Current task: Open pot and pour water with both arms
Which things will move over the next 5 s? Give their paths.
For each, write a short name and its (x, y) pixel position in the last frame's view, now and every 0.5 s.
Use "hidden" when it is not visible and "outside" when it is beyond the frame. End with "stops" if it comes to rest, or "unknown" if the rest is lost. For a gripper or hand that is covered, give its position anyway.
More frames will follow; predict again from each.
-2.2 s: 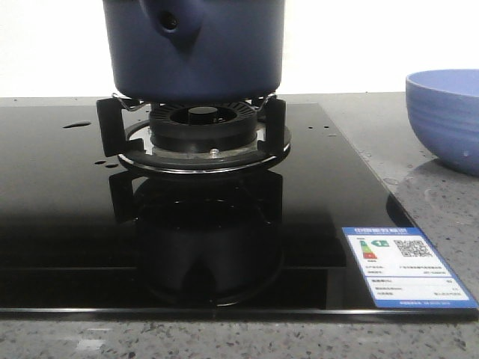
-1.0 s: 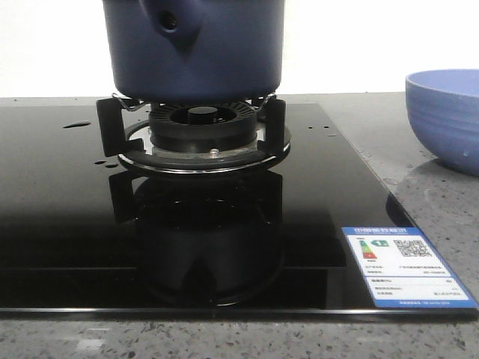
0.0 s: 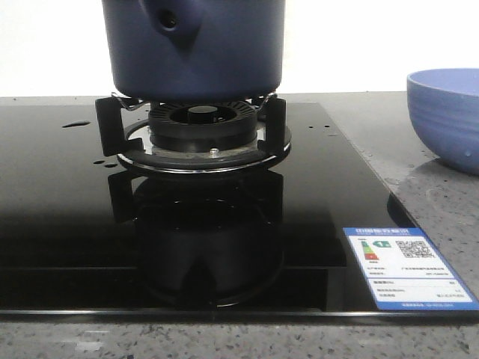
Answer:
light blue ribbed bowl: (452, 120) (452, 120) (452, 120) (452, 120) (452, 120) (452, 120) (452, 120) (452, 120) (452, 120) (452, 120) (450, 93)

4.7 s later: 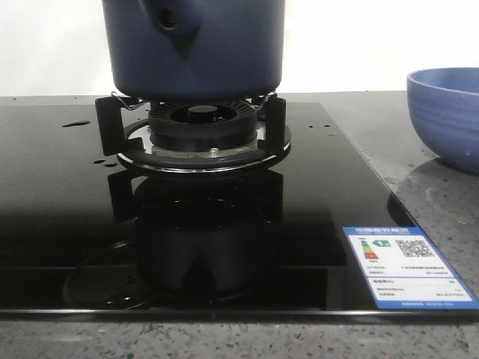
light blue ribbed bowl: (452, 120) (448, 76) hidden hidden hidden hidden hidden hidden hidden hidden hidden

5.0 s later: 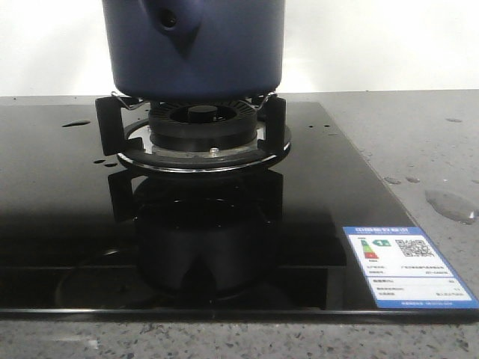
light blue ribbed bowl: hidden (436, 43) (436, 102) (437, 110) (438, 117) stops

